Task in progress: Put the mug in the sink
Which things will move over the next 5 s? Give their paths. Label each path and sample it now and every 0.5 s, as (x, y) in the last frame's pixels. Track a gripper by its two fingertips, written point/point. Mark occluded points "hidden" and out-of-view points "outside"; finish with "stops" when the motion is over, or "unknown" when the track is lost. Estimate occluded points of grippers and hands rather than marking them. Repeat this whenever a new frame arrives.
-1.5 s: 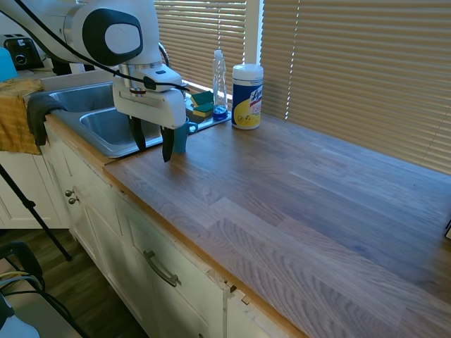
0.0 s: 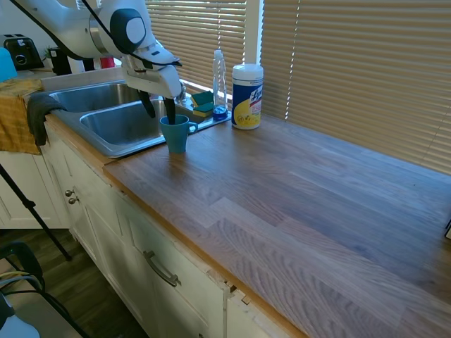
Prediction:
teal mug: (177, 134) (177, 134) (177, 134) (177, 133) (174, 128) (149, 109) (131, 109) (145, 131) hidden hidden hidden
gripper: (174, 122)/(156, 116) (178, 131)/(161, 125) (177, 135)/(165, 130) (175, 136)/(170, 133) (168, 131)/(168, 131) (144, 110)/(144, 110) (123, 112)/(123, 112) (144, 137)/(144, 137) (150, 157)/(149, 157) stops

